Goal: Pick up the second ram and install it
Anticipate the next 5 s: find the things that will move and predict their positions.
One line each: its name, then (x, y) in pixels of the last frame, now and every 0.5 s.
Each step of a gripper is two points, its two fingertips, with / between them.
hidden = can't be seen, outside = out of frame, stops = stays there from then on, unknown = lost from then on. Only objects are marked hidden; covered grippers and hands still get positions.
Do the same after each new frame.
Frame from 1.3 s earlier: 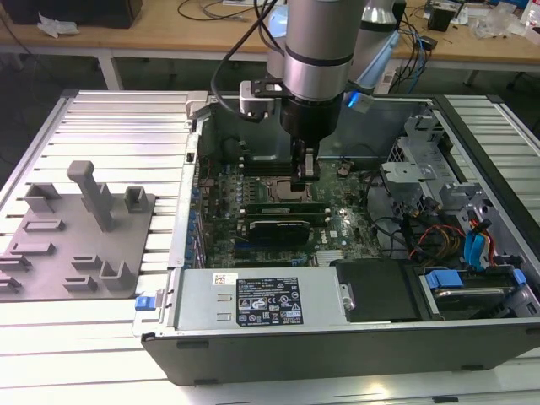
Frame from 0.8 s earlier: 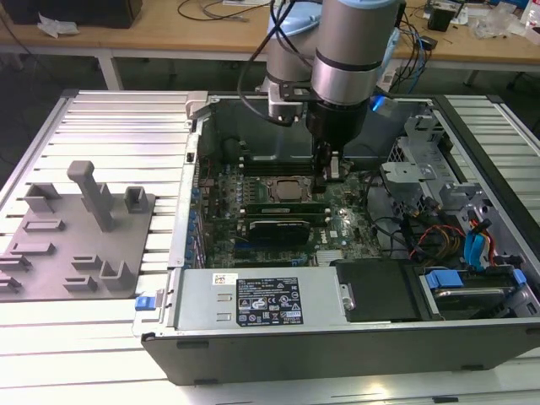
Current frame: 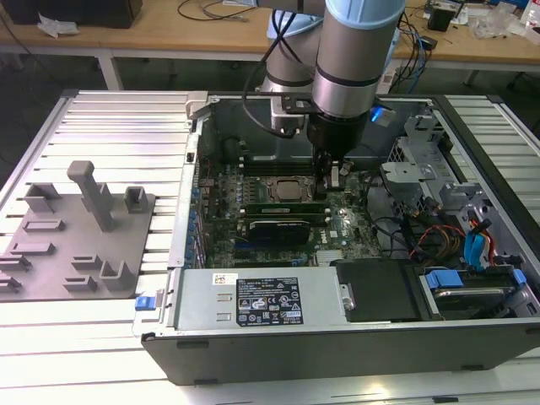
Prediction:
gripper: (316, 208)/(316, 208) (318, 210)/(318, 210) (317, 211)/(317, 211) (317, 212)/(317, 212) (317, 213)/(317, 213) (319, 202)/(319, 202) (320, 201)/(320, 201) (310, 201)/(310, 201) (298, 201)/(298, 201) (284, 201)/(284, 201) (269, 202)/(269, 202)

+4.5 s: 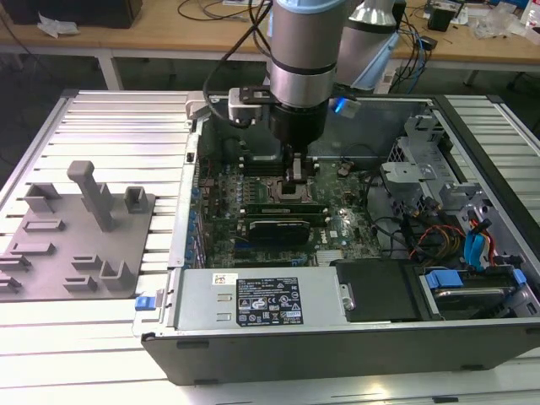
gripper: (284, 201)/(284, 201) (269, 202)/(269, 202) (268, 203)/(268, 203) (267, 208)/(267, 208) (267, 211)/(267, 211) (267, 213)/(267, 213) (267, 215)/(267, 215) (267, 215)/(267, 215) (267, 206)/(267, 206) (269, 200)/(269, 200) (287, 199)/(287, 199)

